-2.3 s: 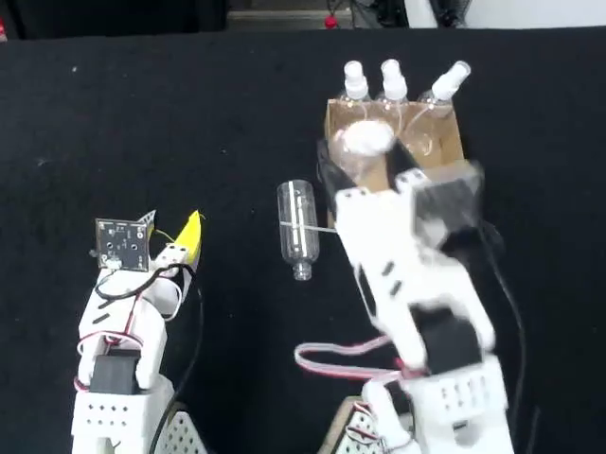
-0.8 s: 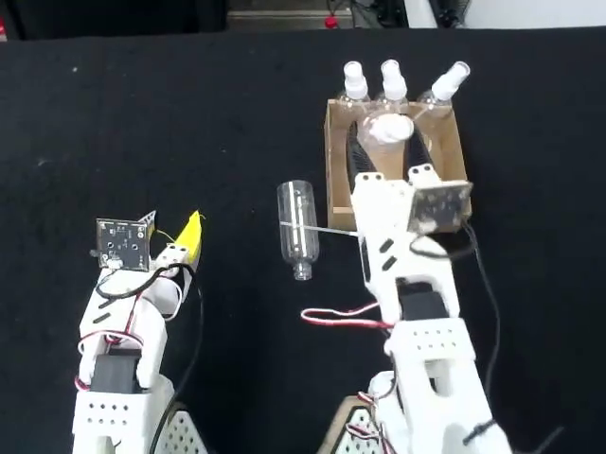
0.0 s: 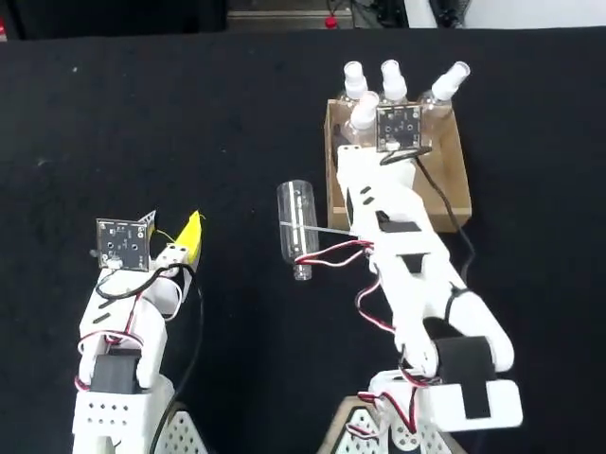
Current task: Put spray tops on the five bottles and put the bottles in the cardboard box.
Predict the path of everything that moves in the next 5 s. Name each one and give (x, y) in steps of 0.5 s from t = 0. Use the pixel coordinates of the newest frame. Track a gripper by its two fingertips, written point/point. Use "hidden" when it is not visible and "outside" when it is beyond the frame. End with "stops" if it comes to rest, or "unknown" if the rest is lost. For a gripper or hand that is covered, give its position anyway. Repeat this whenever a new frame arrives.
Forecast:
clear spray bottle with white top: (358, 130) (356, 141) (348, 145) (348, 145) (349, 148) (349, 154) (347, 155) (337, 158) (340, 158) (342, 159) (345, 160)
right gripper: (337, 125)/(381, 123) (335, 137)/(378, 133) (327, 140)/(370, 135) (327, 140)/(370, 135) (327, 143)/(371, 138) (328, 149)/(371, 145) (325, 150)/(368, 145) (315, 153)/(359, 147) (316, 155)/(365, 148) (318, 162)/(369, 154) (321, 170)/(375, 161)

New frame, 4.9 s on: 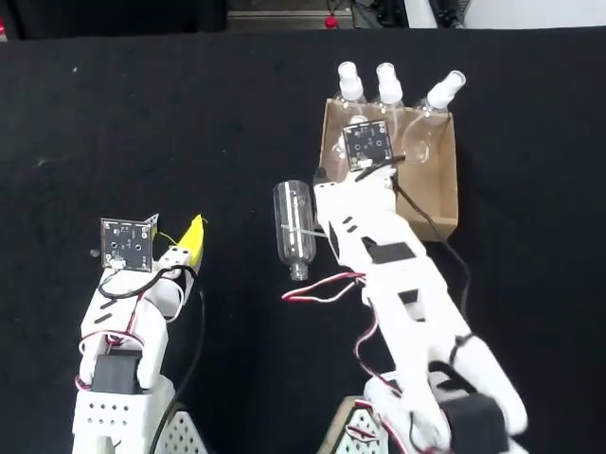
clear bottle without top: (294, 230) (294, 230) (294, 230) (294, 230) (272, 240) (274, 231) (283, 217) (343, 227) (438, 263) (474, 286) (508, 303)
white spray top with tube: (342, 238) (342, 238) hidden (339, 238) (338, 247) (340, 250) stops
left gripper: (158, 214)/(200, 215) (158, 214)/(200, 215) (158, 214)/(200, 215) (145, 214)/(187, 212) (145, 214)/(187, 212) (136, 213)/(178, 209) (126, 213)/(167, 206) stops
right gripper: (319, 168)/(371, 159) (328, 178)/(389, 169) (288, 206)/(341, 187) (272, 230)/(321, 210) (251, 242)/(293, 225) (256, 238)/(297, 220) (268, 231)/(310, 209) (328, 242)/(368, 217) (421, 274)/(456, 247) (457, 296)/(491, 269) (491, 311)/(524, 285)

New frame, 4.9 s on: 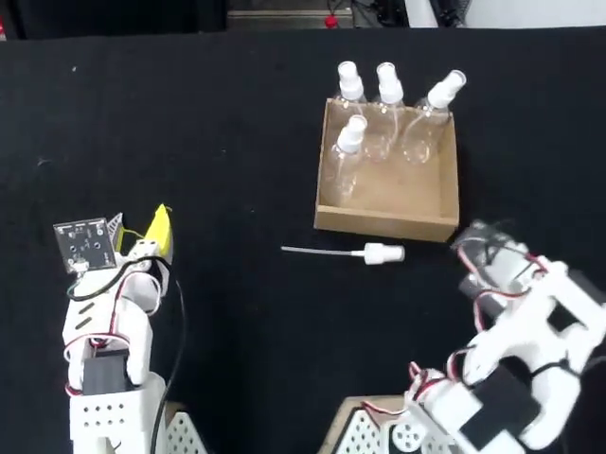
clear bottle without top: (503, 305) (528, 295) (546, 288) (507, 326) (522, 314) (522, 314) (517, 315) (497, 320) (500, 324) stops
right gripper: (486, 313)/(519, 287) (510, 305)/(544, 279) (538, 302)/(571, 275) (535, 333)/(581, 307) (538, 346)/(578, 323) (536, 356)/(576, 334) (527, 357)/(567, 336) (515, 351)/(554, 332) (512, 351)/(551, 330) (518, 342)/(557, 323) (515, 324)/(560, 313)

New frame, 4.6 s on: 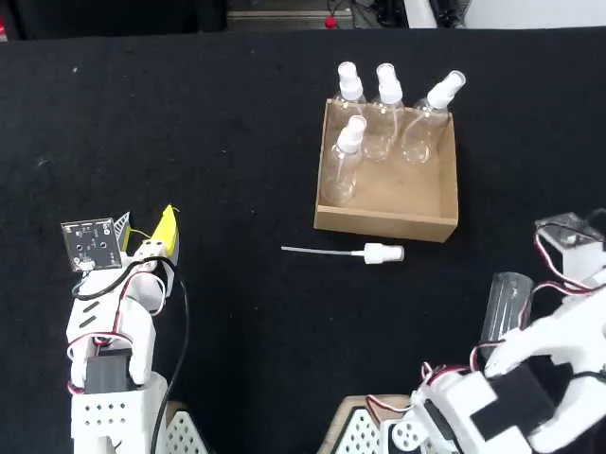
clear bottle without top: (504, 325) (504, 325) (504, 325) (511, 325) (534, 332) (546, 338) (549, 346) (551, 355) (550, 360) (550, 361) (545, 360)
right gripper: (519, 340)/(559, 322) (514, 320)/(560, 311) (501, 305)/(551, 301) (497, 305)/(544, 306) (516, 310)/(559, 316) (528, 314)/(569, 319) (540, 310)/(581, 305) (548, 331)/(583, 315) (545, 368)/(573, 343) (543, 376)/(569, 349) (535, 378)/(560, 349)

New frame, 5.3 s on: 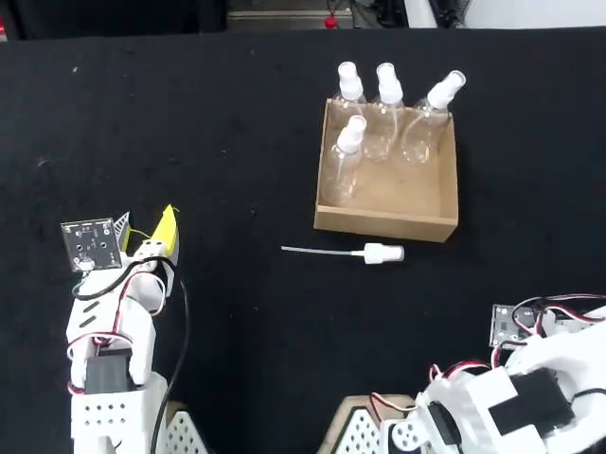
clear bottle without top: (542, 358) (532, 343) (532, 336) (534, 331) (536, 327) (544, 324) (549, 321) (547, 316) (540, 311) stops
right gripper: (530, 376)/(556, 347) (521, 348)/(558, 326) (516, 317)/(559, 319) (513, 311)/(556, 310) (512, 315)/(555, 309) (521, 314)/(564, 310) (527, 303)/(570, 301) (523, 297)/(567, 300) (511, 295)/(557, 304) (509, 291)/(557, 303) (519, 288)/(564, 300)

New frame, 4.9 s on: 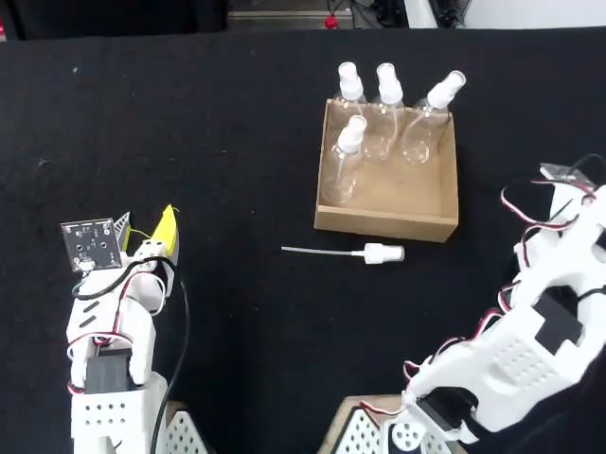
clear bottle without top: (541, 306) (546, 306) (546, 306) (551, 297) (558, 279) (575, 232) (576, 215) (568, 226) (567, 238) (572, 242) (574, 246)
right gripper: (517, 287)/(563, 299) (526, 293)/(568, 305) (526, 296)/(567, 306) (530, 289)/(572, 296) (538, 271)/(580, 280) (557, 216)/(596, 239) (558, 201)/(596, 226) (550, 209)/(587, 236) (550, 216)/(585, 245) (554, 220)/(588, 253) (552, 227)/(592, 265)

